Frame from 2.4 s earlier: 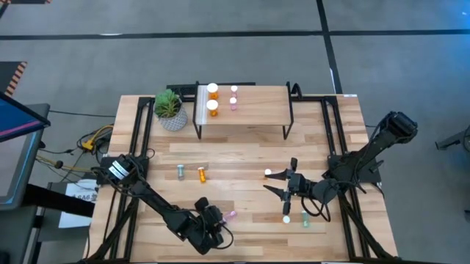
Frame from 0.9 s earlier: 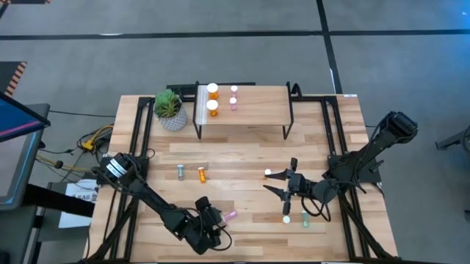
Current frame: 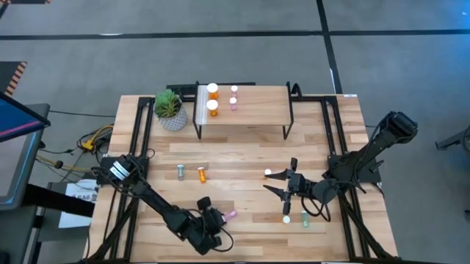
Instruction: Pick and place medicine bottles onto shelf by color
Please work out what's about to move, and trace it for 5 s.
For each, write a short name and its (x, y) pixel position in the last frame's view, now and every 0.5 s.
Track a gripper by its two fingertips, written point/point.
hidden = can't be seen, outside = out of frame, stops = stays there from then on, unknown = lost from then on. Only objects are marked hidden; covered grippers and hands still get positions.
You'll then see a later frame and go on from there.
pink medicine bottle: (230, 216) (231, 203) (230, 175) (227, 155) (228, 151) (230, 147) (230, 147) (230, 147) (235, 145) (243, 144) (243, 142)
robot's left gripper: (224, 214)/(225, 219) (223, 204)/(224, 210) (224, 172)/(225, 178) (219, 154)/(219, 159) (222, 147)/(223, 152) (222, 146)/(223, 151) (222, 147)/(223, 152) (224, 140)/(224, 149) (223, 123)/(224, 138) (239, 132)/(240, 146) (241, 131)/(242, 147)
robot's right gripper: (263, 185)/(265, 175) (263, 185)/(265, 175) (259, 184)/(261, 172) (251, 168)/(254, 153) (239, 156)/(242, 142) (234, 154)/(237, 140) (235, 150)/(236, 143) (234, 150)/(236, 144) (243, 144)/(244, 139) (246, 148)/(248, 143) (247, 147)/(248, 142)

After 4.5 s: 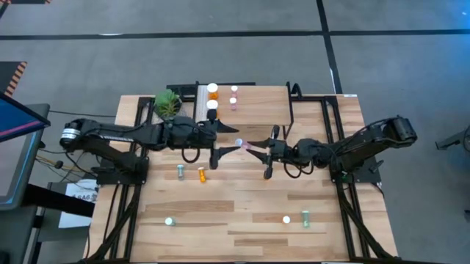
pink medicine bottle: (243, 144) (243, 142) (244, 142) (244, 142) (244, 142) (244, 142) (240, 135) (237, 124) (235, 113) stops
robot's left gripper: (239, 132)/(240, 146) (241, 131)/(242, 147) (241, 132)/(242, 147) (241, 130)/(243, 144) (244, 131)/(246, 145) (245, 135)/(246, 143) (244, 134)/(245, 141) (237, 113)/(239, 119) (236, 108)/(239, 112) stops
robot's right gripper: (246, 148)/(248, 143) (247, 147)/(248, 142) (247, 146)/(248, 141) (247, 146)/(249, 141) (247, 147)/(248, 142) (247, 147)/(248, 142) (246, 148)/(248, 141) (249, 147)/(254, 135) (256, 147)/(261, 136) stops

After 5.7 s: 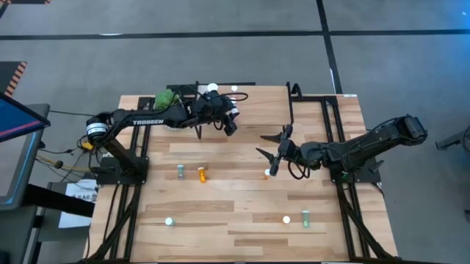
small orange medicine bottle: (267, 174) (267, 174) (267, 174) (267, 174) (267, 174) (267, 174) (267, 174) (266, 174) (263, 161) (258, 132) (253, 108)
robot's left gripper: (235, 108)/(238, 113) (236, 106)/(240, 114) (236, 108)/(240, 120) (218, 141)/(220, 153) (215, 150)/(217, 162) stops
robot's right gripper: (256, 148)/(261, 136) (256, 148)/(261, 136) (259, 149)/(264, 138) (270, 172)/(273, 160) (273, 180)/(275, 170) (270, 177)/(273, 167) (265, 178)/(268, 168) (265, 176)/(266, 170) (258, 169)/(260, 163) (258, 120)/(260, 114) (249, 95)/(252, 89)

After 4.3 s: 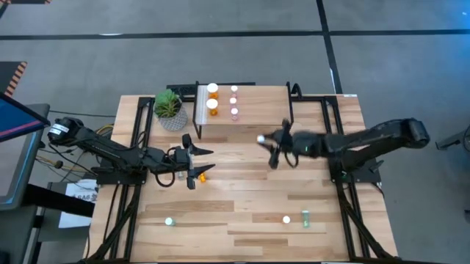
small orange medicine bottle: (261, 141) (255, 118) (250, 95) stops
robot's left gripper: (214, 153)/(215, 164) (214, 153)/(215, 164) (214, 154)/(215, 165) (214, 154)/(215, 165) (214, 154)/(215, 165) (207, 161)/(209, 171) (201, 164)/(207, 170) (223, 162)/(224, 170) stops
robot's right gripper: (257, 141)/(260, 135) (253, 100)/(256, 95) (247, 95)/(250, 90) (247, 95)/(251, 89) (252, 93)/(257, 85) (264, 117)/(268, 107) (274, 147)/(278, 137) (287, 200)/(286, 188) (289, 222)/(288, 210) (288, 224)/(287, 212) (287, 223)/(287, 215)

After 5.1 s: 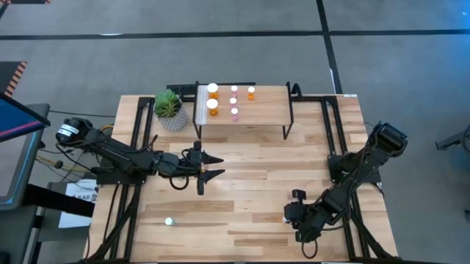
small orange medicine bottle: (286, 220) (283, 215) (268, 160) (255, 109) (253, 107) (253, 106) (252, 104) (254, 97) (249, 99) (251, 103) (253, 102)
robot's right gripper: (287, 223)/(287, 215) (284, 218)/(284, 211) (267, 168)/(267, 160) (257, 114)/(258, 107) (253, 110)/(255, 104) (254, 108)/(256, 102) (253, 107)/(254, 101) (253, 99)/(256, 92) (249, 102)/(251, 96) (251, 104)/(253, 98) (255, 106)/(257, 100)

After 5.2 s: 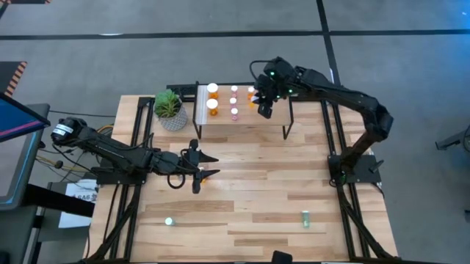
small orange medicine bottle: (202, 175) (202, 175) (202, 175) (202, 175) (202, 175) hidden hidden hidden hidden (217, 167) (243, 176)
robot's left gripper: (219, 161)/(220, 170) (219, 161)/(220, 170) (219, 161)/(219, 170) (218, 161)/(219, 170) (209, 165)/(213, 171) (199, 173)/(205, 177) (200, 174)/(206, 178) (200, 172)/(206, 176) (198, 176)/(205, 180) (212, 171)/(214, 173) (245, 175)/(245, 181)
robot's right gripper: (253, 104)/(255, 98) (251, 108)/(253, 102) (250, 106)/(252, 99) (255, 102)/(258, 94) (271, 118)/(275, 109) (277, 136)/(280, 127) (277, 142)/(280, 132) (276, 143)/(279, 133) (275, 142)/(278, 132) (275, 141)/(278, 131) (270, 154)/(269, 143)

